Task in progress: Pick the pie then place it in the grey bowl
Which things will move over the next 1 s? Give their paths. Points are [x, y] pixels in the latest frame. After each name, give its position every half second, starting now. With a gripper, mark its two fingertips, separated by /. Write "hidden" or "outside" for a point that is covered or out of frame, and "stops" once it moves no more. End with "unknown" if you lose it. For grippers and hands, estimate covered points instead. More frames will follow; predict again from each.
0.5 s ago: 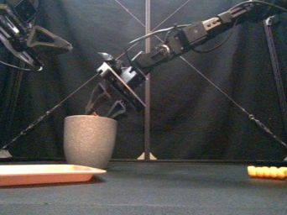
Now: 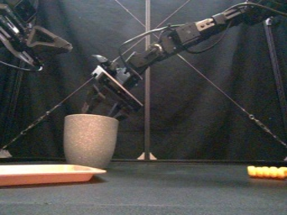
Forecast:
right gripper: [81, 118]/[100, 127] [85, 102]/[101, 111] [113, 88]/[124, 103]

